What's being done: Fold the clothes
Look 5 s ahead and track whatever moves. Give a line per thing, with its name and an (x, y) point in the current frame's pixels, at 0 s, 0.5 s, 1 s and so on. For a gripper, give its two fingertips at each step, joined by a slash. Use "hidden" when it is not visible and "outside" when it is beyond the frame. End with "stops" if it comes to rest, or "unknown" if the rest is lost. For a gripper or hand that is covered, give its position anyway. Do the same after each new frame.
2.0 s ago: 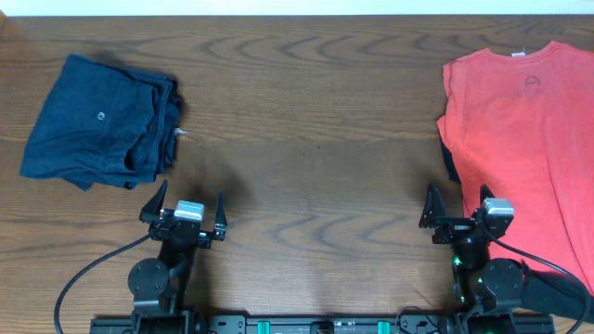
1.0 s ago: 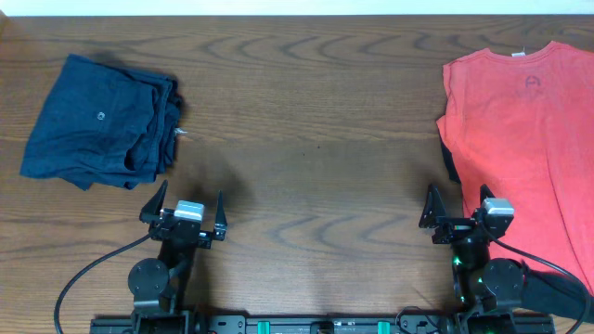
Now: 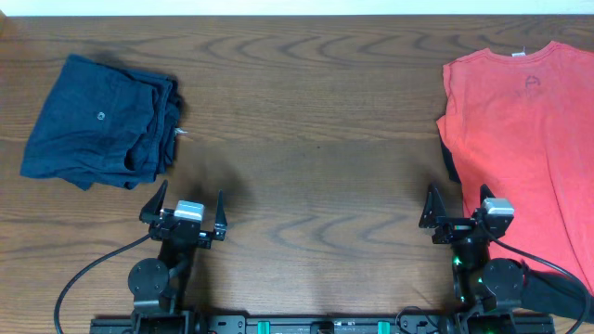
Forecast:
red t-shirt: (529, 167) (529, 167) (529, 167) (529, 167) (529, 167) (529, 167) (529, 167) (530, 167) (531, 167) (532, 167) (542, 161)
robot's left gripper: (171, 183)/(220, 192) (171, 183)/(220, 192) (174, 176)/(225, 189) (167, 136)/(220, 148) (183, 126)/(229, 130) stops
robot's right gripper: (432, 185)/(480, 186) (432, 185)/(480, 186) (432, 183)/(481, 181) (422, 162)/(471, 164) (418, 118)/(454, 120) (445, 123)/(475, 133) (450, 136)/(456, 138) (489, 120)/(489, 120) (468, 120)/(485, 126) (463, 142)/(463, 142) (539, 108)/(539, 108)

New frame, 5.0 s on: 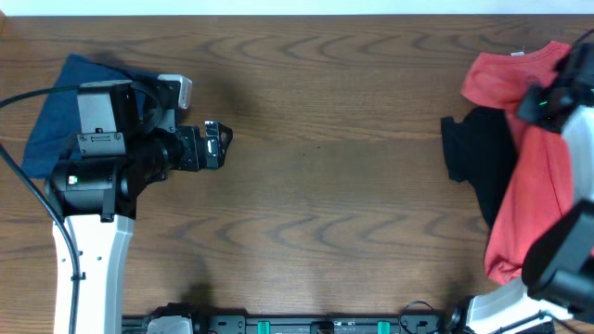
red t-shirt: (542, 161) (522, 148) (290, 187) (290, 187) (290, 187) (290, 187) (290, 187) (290, 187) (290, 187) (290, 187) (298, 177)
black garment: (536, 184) (536, 178) (536, 171) (536, 171) (538, 171) (546, 175) (556, 183) stops
robot's left gripper: (184, 128)/(230, 132) (169, 108)/(221, 118) (109, 118)/(178, 124) (155, 118)/(210, 124) (170, 116)/(221, 123) (170, 116)/(221, 123) (170, 116)/(221, 123) (169, 114)/(221, 121) (169, 114)/(221, 121) (169, 114)/(221, 121) (168, 106)/(220, 114)
robot's right gripper: (539, 108)/(539, 108) (455, 58)/(455, 58) (281, 161)/(301, 143) (402, 104)/(426, 104) (446, 125)/(451, 127) (477, 157)/(477, 157) outside (475, 112)/(501, 123) (395, 130)/(426, 123) (405, 142)/(405, 142) (428, 43)/(439, 41)

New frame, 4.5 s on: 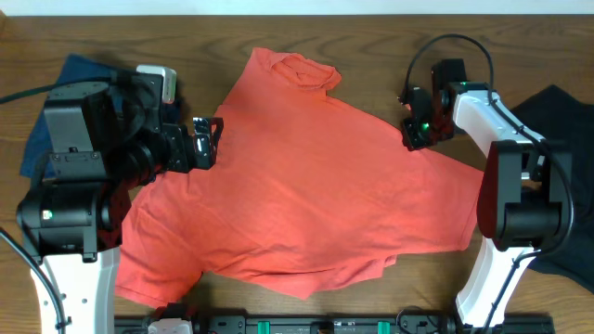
red t-shirt: (290, 187) (298, 177) (306, 167) (311, 161) (311, 161) (324, 163) (333, 165) (335, 166) (337, 167) (330, 169) (325, 170)
robot's left gripper: (169, 114)/(221, 121) (168, 106)/(220, 114) (170, 110)/(221, 117) (174, 115)/(224, 122) (174, 117)/(224, 125) (177, 119)/(225, 126) (180, 128)/(228, 134) (199, 172)/(234, 172) (224, 188)/(226, 188) (194, 201)/(195, 201) (196, 200)/(197, 200)
robot's right gripper: (405, 142)/(405, 142) (428, 43)/(439, 41) (437, 86)/(461, 87) (426, 166)/(449, 171) (413, 207)/(431, 214) (459, 228)/(459, 228) (475, 222)/(511, 243) (448, 172)/(462, 178) (442, 165)/(452, 170) (468, 159)/(486, 169) (462, 140)/(491, 156)

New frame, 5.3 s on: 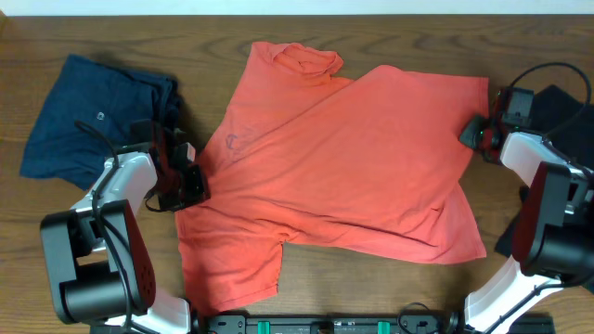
red t-shirt: (325, 170) (325, 167) (325, 167) (325, 167) (339, 171) (353, 175) (362, 177) (362, 177) (342, 176) (329, 175) (329, 175)
robot's left gripper: (206, 197)/(210, 195) (200, 182)/(214, 178) (205, 170)/(223, 167) (207, 170)/(243, 168) (214, 182)/(249, 178) (214, 188)/(249, 186) (217, 186)/(249, 184) (238, 166)/(240, 166) (199, 150)/(200, 149) (195, 137)/(213, 130) (219, 164)/(236, 161)
robot's right gripper: (474, 131)/(475, 132) (464, 115)/(492, 131) (463, 195)/(487, 211) (463, 206)/(474, 214) (474, 211)/(488, 222) (521, 244)/(521, 244) (517, 192)/(541, 220) (497, 171)/(519, 193) (495, 170)/(519, 193) (477, 187)/(502, 208) (470, 171)/(483, 183)

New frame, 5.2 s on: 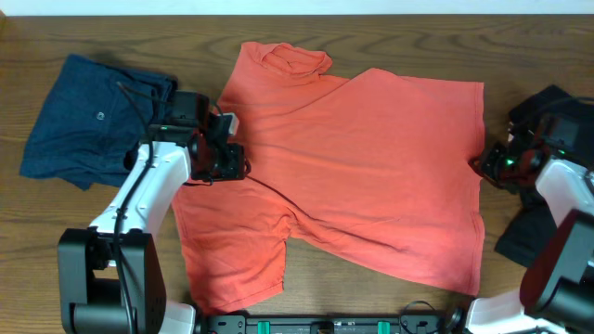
red t-shirt: (329, 175) (339, 177) (342, 178) (346, 179) (346, 179) (347, 180) (348, 182) (349, 182) (350, 183) (352, 184) (355, 186)
robot's left gripper: (233, 169)/(250, 168) (223, 159)/(246, 159) (214, 122)/(242, 125) (225, 124)/(250, 129) (238, 128)/(239, 129) (267, 157)/(270, 158) (237, 133)/(258, 140) (247, 135)/(266, 138) (267, 116)/(268, 117) (292, 130)/(293, 130) (304, 153)/(315, 159)
robot's right gripper: (471, 161)/(477, 166) (486, 176)/(486, 176) (509, 143)/(524, 159) (471, 151)/(487, 162) stops

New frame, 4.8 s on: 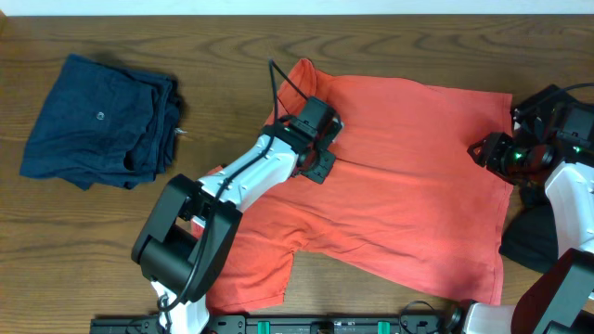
red t-shirt: (355, 186) (355, 186) (355, 186) (354, 184) (349, 179) (343, 175) (341, 176) (341, 176) (342, 175) (335, 173) (330, 173)
robot's left gripper: (314, 161)/(323, 166) (267, 122)/(283, 127) (258, 133)/(278, 134) (271, 122)/(272, 122) (257, 37)/(258, 37) (229, 13)/(246, 17) (189, 75)/(228, 83) (208, 157)/(228, 158) (211, 196)/(223, 196) (187, 220)/(205, 214) (195, 168)/(213, 164)
robot's right gripper: (470, 149)/(486, 159) (470, 149)/(486, 159) (469, 150)/(486, 160) (469, 149)/(486, 160) (469, 149)/(486, 160) (469, 148)/(486, 160) (469, 151)/(491, 166) (467, 154)/(472, 158) (492, 155)/(492, 155) (481, 142)/(491, 151) (466, 155)/(472, 160)

